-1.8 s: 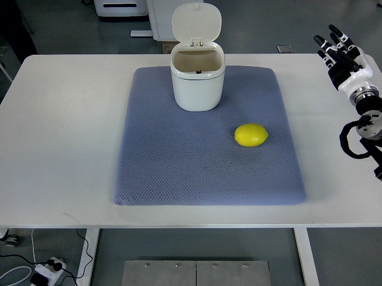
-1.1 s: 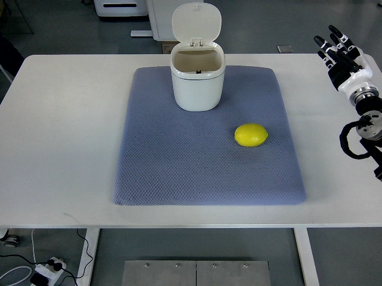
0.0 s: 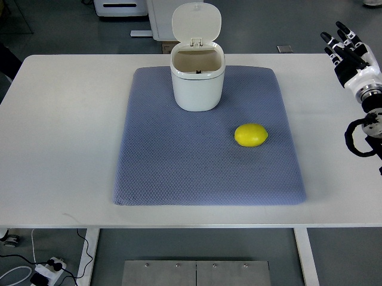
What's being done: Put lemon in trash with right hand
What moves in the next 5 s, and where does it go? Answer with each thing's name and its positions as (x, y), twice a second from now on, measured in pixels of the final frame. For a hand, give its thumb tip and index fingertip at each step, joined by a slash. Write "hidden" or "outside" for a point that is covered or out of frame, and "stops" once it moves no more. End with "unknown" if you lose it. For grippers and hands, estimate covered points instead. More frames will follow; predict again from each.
black and white robot hand: (322, 33)/(337, 23) (323, 34)/(336, 20) (334, 40)/(345, 23) (343, 62)/(353, 37) (314, 98)/(319, 65) (275, 138)/(278, 103) (249, 143)/(251, 110) (245, 148)/(247, 116) (242, 151)/(244, 120) (241, 148)/(242, 120) (242, 143)/(242, 119)

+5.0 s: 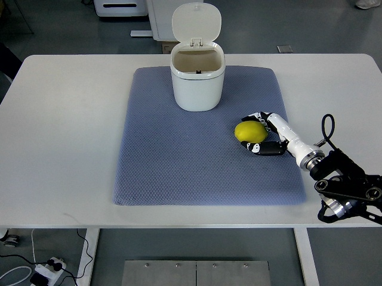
yellow lemon: (251, 133) (260, 120) (281, 98) (301, 69) (280, 54) (243, 45) (210, 38) (197, 38) (194, 40) hidden hidden
black and white robot hand: (242, 143)/(242, 119) (250, 130)/(252, 107) (270, 107)/(274, 84) (289, 78)/(294, 55) (268, 63)/(272, 41) (231, 55)/(235, 32) (198, 48)/(202, 25) (185, 48)/(189, 25) (182, 50)/(186, 27) (182, 55)/(187, 27) (183, 59)/(188, 27)

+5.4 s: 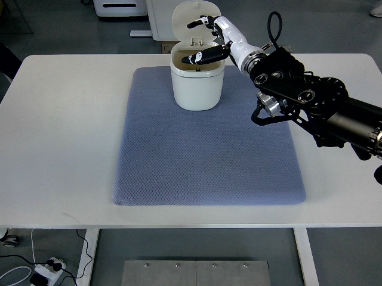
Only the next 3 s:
black and white robot hand: (182, 60)/(188, 26) (193, 66)/(197, 32) (223, 73)/(227, 39) (255, 78)/(262, 46) (260, 77)/(270, 52) (265, 76)/(278, 57) (267, 76)/(282, 60)

